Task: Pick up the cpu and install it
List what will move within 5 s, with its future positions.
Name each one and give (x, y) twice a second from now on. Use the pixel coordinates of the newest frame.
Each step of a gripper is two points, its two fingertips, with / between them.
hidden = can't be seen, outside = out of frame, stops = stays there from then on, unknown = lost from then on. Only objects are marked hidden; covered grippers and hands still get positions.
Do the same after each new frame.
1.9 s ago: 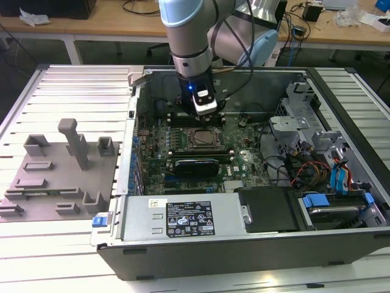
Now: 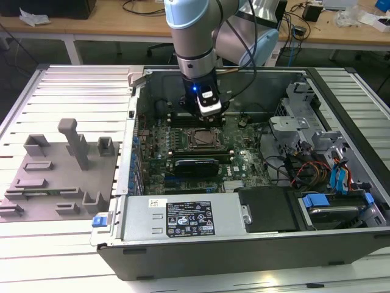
gripper: (208, 132)/(208, 132) (208, 131)/(208, 131) (209, 129)/(208, 129) (209, 126)/(209, 126) (210, 129)/(210, 129) (209, 130)/(209, 130) (203, 131)/(202, 131) (201, 131)/(200, 131) (201, 131)/(201, 131) (203, 130)/(203, 130) (205, 130)/(205, 130)

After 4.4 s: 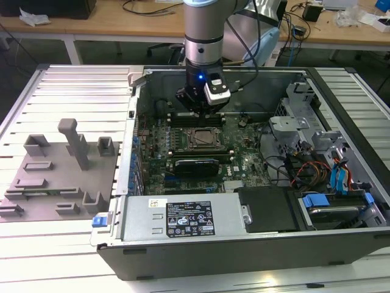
gripper: (203, 131)/(202, 131) (205, 130)/(205, 130) (205, 132)/(205, 132) (206, 135)/(206, 135) (206, 139)/(206, 139) (207, 141)/(207, 141) (207, 140)/(207, 140) (208, 135)/(207, 135) stops

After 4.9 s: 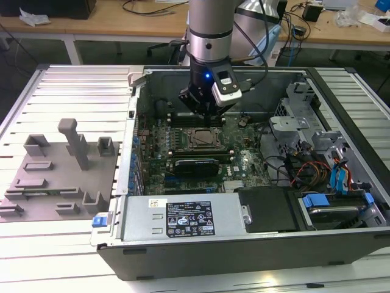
gripper: (208, 134)/(207, 134) (208, 133)/(208, 133) (208, 132)/(208, 132) (208, 131)/(208, 131) (208, 131)/(208, 131) (209, 135)/(209, 135) (209, 137)/(209, 137) (210, 139)/(209, 139) (210, 142)/(210, 142) stops

